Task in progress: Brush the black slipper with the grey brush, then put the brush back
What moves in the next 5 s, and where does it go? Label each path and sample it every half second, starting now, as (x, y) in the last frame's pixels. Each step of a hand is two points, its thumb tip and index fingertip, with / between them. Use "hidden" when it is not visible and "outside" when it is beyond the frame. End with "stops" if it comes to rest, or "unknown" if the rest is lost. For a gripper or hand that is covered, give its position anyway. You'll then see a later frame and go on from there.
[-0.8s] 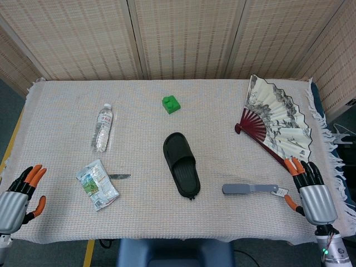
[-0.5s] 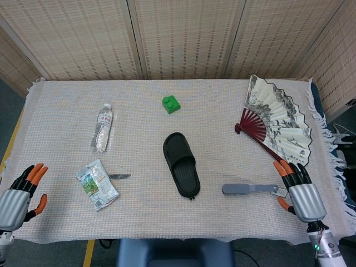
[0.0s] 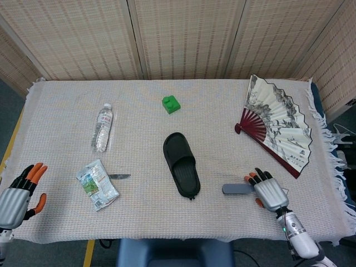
grey brush: (250, 189) (250, 189) (250, 189) (250, 191) (252, 188) (250, 174) (229, 151) (208, 146) (202, 147) (201, 147) (198, 146)
left robot hand: (44, 194)/(46, 166) (42, 194)/(44, 167) (40, 195)/(42, 167) (34, 194)/(40, 167) (28, 194)/(40, 167) (26, 194)/(40, 167) (24, 193)/(38, 165) stops
right robot hand: (256, 200)/(245, 177) (253, 196)/(245, 178) (249, 194)/(243, 180) (248, 196)/(242, 182) (250, 192)/(245, 179) (247, 179)/(244, 165) (226, 156)/(222, 142) (206, 151)/(201, 139) (201, 152)/(196, 140) (200, 152)/(194, 141) (197, 151)/(190, 139)

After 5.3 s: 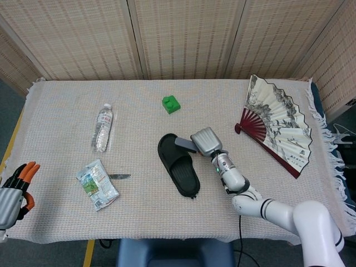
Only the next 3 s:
grey brush: (201, 147) (199, 146) (194, 147) (214, 157) (236, 169) (247, 178) (250, 178)
right robot hand: (200, 152)/(194, 141) (197, 151)/(191, 139) (192, 153)/(186, 142) (212, 162)/(205, 150) (234, 174)/(226, 160) (243, 181)/(234, 166) (257, 177)/(246, 156)

